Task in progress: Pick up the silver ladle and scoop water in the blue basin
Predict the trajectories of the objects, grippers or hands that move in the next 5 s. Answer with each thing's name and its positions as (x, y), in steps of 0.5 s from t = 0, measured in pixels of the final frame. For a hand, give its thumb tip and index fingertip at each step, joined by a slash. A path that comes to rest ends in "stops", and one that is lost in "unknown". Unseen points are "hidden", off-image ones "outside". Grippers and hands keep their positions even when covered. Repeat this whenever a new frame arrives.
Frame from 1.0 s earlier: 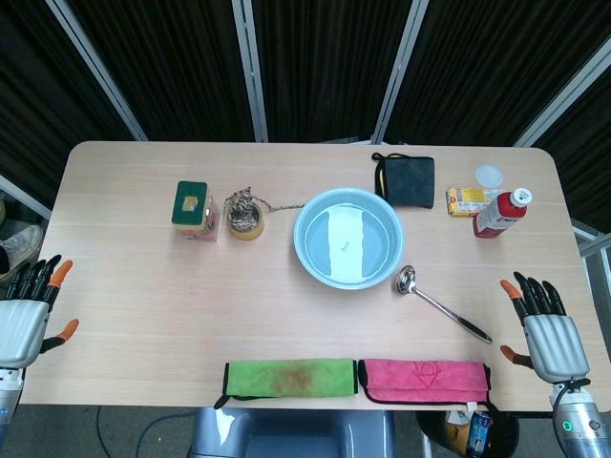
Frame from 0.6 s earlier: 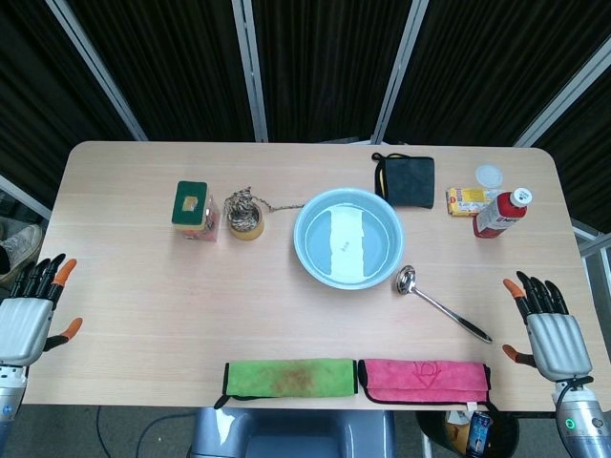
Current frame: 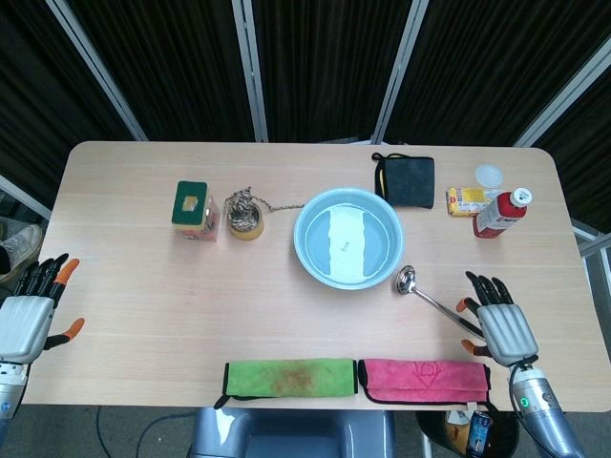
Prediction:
silver ladle: (442, 306) (442, 306) (442, 306) (442, 306) (442, 306) (442, 306) (442, 306) (446, 312) (450, 318) (458, 319) (461, 322)
left robot hand: (83, 320)/(77, 260) (79, 315)/(73, 255) (86, 314)/(80, 255) (84, 311)/(76, 251) (84, 313)/(76, 253) (79, 312)/(69, 252) stops
right robot hand: (463, 342)/(458, 309) (443, 320)/(439, 297) (435, 313)/(432, 291) (439, 314)/(437, 291) (441, 319)/(440, 297) (441, 318)/(439, 298) (448, 315)/(446, 303) (453, 316)/(451, 307) (456, 320)/(455, 311) (468, 322)/(467, 312) (478, 323)/(477, 314)

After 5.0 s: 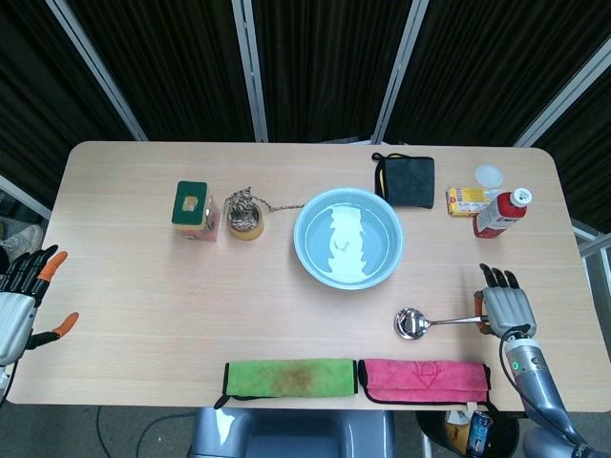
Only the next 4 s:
silver ladle: (461, 322) (467, 312) (465, 294) (445, 274) (420, 259) (396, 257) (380, 262) (376, 262) (373, 257)
left robot hand: (77, 314)/(66, 253) (77, 315)/(65, 254) (78, 315)/(66, 254) (75, 312)/(63, 252) (68, 306)/(53, 246) (63, 302)/(45, 241) (59, 301)/(40, 239) stops
right robot hand: (478, 323)/(477, 314) (488, 315)/(487, 306) (489, 298)/(489, 288) (468, 275)/(468, 267) (442, 260)/(442, 251) (420, 258)/(418, 248) (405, 261)/(402, 253) (399, 264)/(397, 255) (397, 260)/(395, 252)

